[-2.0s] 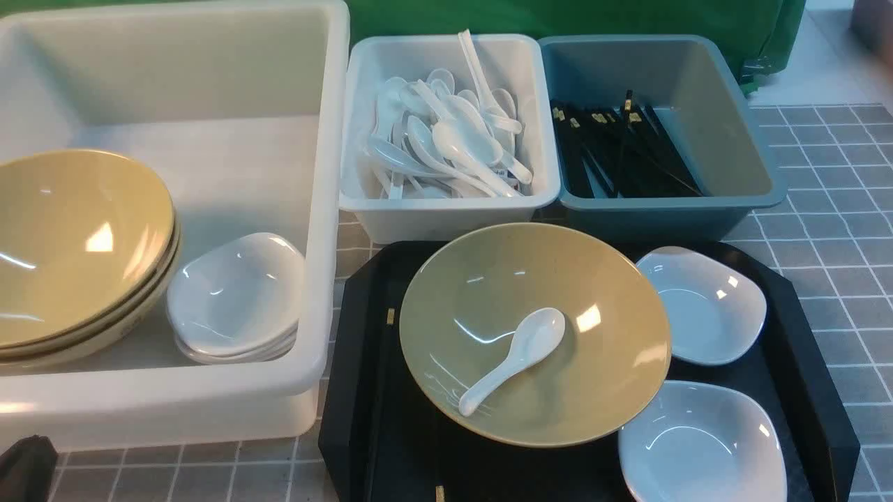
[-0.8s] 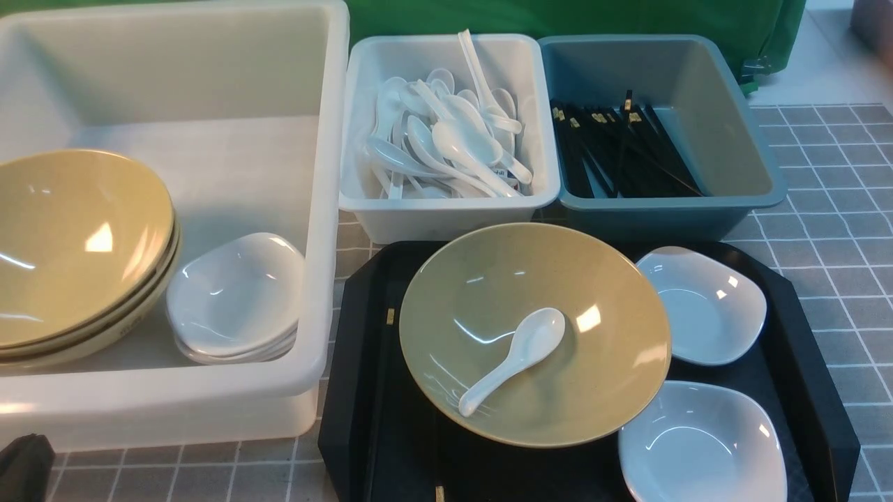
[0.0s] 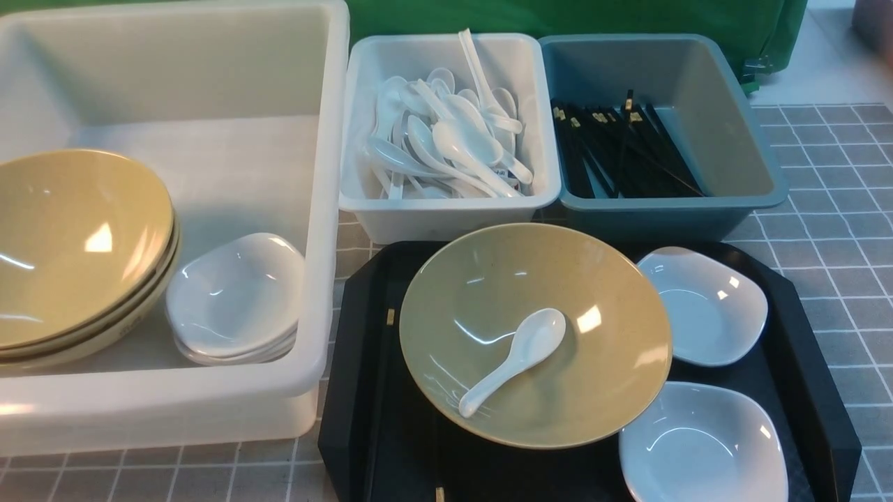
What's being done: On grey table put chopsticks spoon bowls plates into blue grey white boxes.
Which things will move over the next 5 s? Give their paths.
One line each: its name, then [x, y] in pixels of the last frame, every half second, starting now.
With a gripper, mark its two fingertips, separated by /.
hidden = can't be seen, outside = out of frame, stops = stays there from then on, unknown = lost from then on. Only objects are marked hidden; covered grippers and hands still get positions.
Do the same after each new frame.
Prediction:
white soup spoon: [515, 358] [515, 358] [513, 360] [511, 361] [511, 354] [512, 270] [513, 167] [467, 50] [431, 123] [424, 138] [424, 138]
large yellow bowl: [534, 335] [534, 335] [534, 335] [534, 335] [534, 335] [534, 335] [534, 335] [534, 335] [534, 335] [533, 311] [531, 282]
robot's left gripper: outside [30, 64]/[30, 64] [493, 262]/[497, 265] [481, 329]/[512, 361] [520, 317]/[528, 323] [500, 333]/[527, 361] [519, 308]/[520, 309] [472, 31]/[475, 32] [413, 142]/[457, 153] [428, 272]/[465, 296] [464, 223]/[465, 224]
robot's right gripper: outside outside [889, 371]/outside [886, 370]/[891, 369] [885, 370]/[890, 368] [884, 370]/[889, 369] [883, 370]/[887, 369] [880, 370]/[885, 368] [877, 369]/[882, 368] [859, 376]/[864, 374] [859, 376]/[863, 374]

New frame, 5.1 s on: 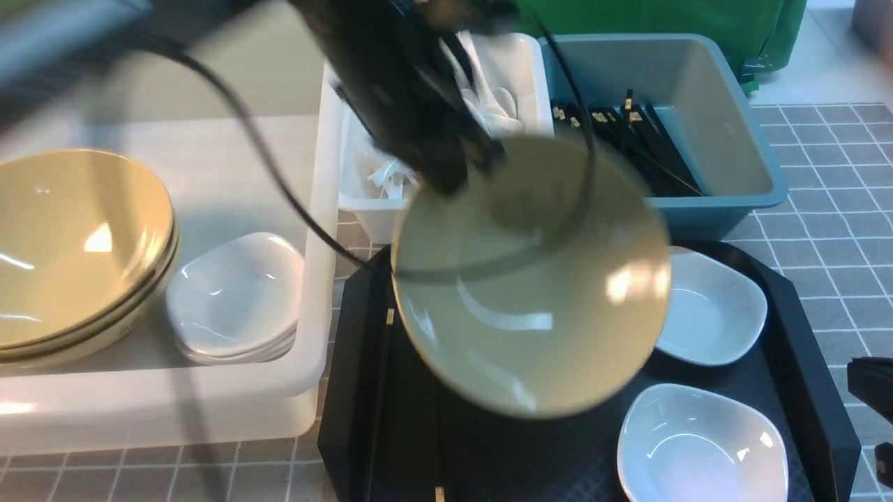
large yellow bowl: [530, 276] [114, 153] [49, 196] [59, 230] stops
small white dish: [703, 452] [703, 452] [703, 452] [703, 452] [703, 452] [703, 452] [630, 329] [378, 238] [238, 254] [237, 290] [237, 290]
robot's left gripper: [450, 176]/[452, 177] outside outside outside [83, 174]/[84, 174] [116, 142]/[116, 143] outside outside stops
robot's right gripper: [859, 376]/[863, 374] [858, 378]/[863, 377] [856, 378]/[861, 376] [848, 392]/[853, 391] [807, 426]/[842, 417] [737, 456]/[785, 449] [742, 341]/[749, 339] [353, 152]/[360, 147] [273, 236]/[280, 230] [320, 167]/[370, 129] [705, 313]/[761, 313]

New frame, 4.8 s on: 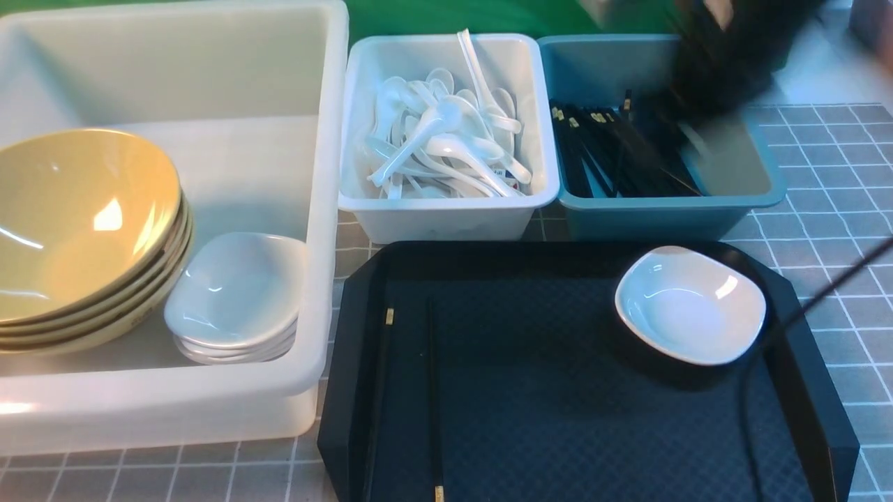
small white dish: [692, 305] [677, 321] [665, 332] [655, 297] [481, 240] [233, 250] [236, 287] [236, 287] [236, 287] [232, 289] [228, 290]
black chopstick with gold band: [381, 404] [381, 404] [381, 404] [381, 404] [381, 404] [381, 404] [381, 404] [381, 404] [381, 404] [381, 404] [404, 402]
robot's right gripper: [644, 171]/[700, 146] [686, 304]/[734, 309] [643, 311]/[687, 304] [676, 328]/[706, 324] [527, 53]/[534, 51] [270, 220]/[291, 209] [448, 257]/[498, 225] [393, 362]/[443, 340] [387, 382]/[438, 361] [379, 375]/[431, 355] [394, 391]/[443, 364]

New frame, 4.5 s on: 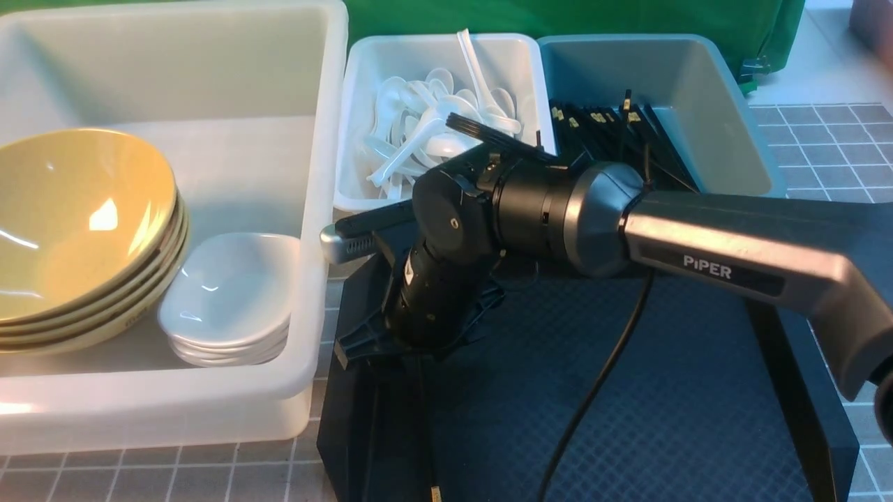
black chopstick with gold band: [381, 404] [404, 402] [427, 400] [459, 393] [506, 376] [499, 379] [474, 363] [470, 363] [508, 360] [523, 383] [525, 388]
black chopstick with gold band: [424, 406] [450, 402] [476, 398] [510, 393] [536, 385] [514, 387] [509, 373] [527, 353] [529, 348] [531, 376] [532, 383]
robot's right gripper: [379, 375]/[431, 355] [394, 391]/[443, 364] [383, 365]/[436, 340] [452, 390]/[495, 353] [515, 384]/[562, 358] [478, 389]/[495, 375] [478, 315]/[482, 311] [555, 277]/[563, 274] [464, 337]/[504, 309] [468, 343]/[476, 335] [519, 182]/[522, 180]

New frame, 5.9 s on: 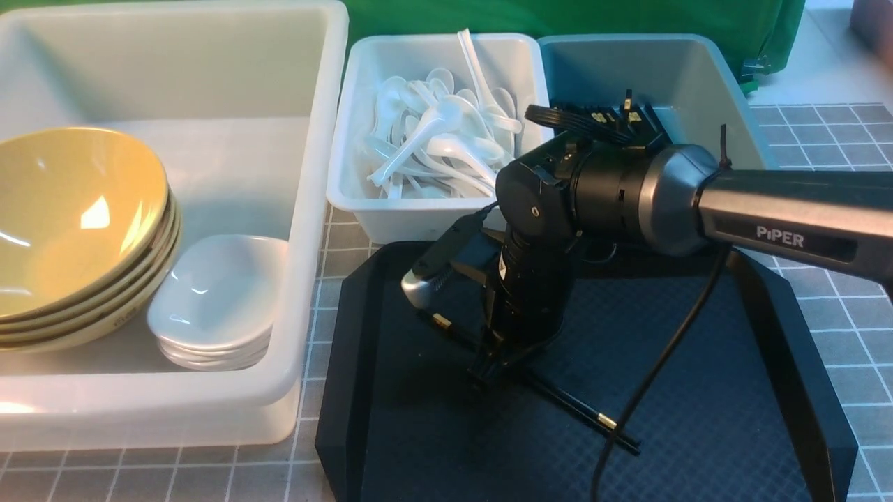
black chopstick with gold band: [526, 379] [572, 266] [646, 148] stops
black chopstick with gold band: [533, 378] [585, 268] [664, 151] [670, 153] stops
robot's left gripper: outside outside outside outside outside outside outside outside [50, 451]/[50, 451] stops
robot's right gripper: [510, 369]/[518, 360] [558, 65]/[571, 56] [664, 48]/[697, 43] outside outside outside outside stops

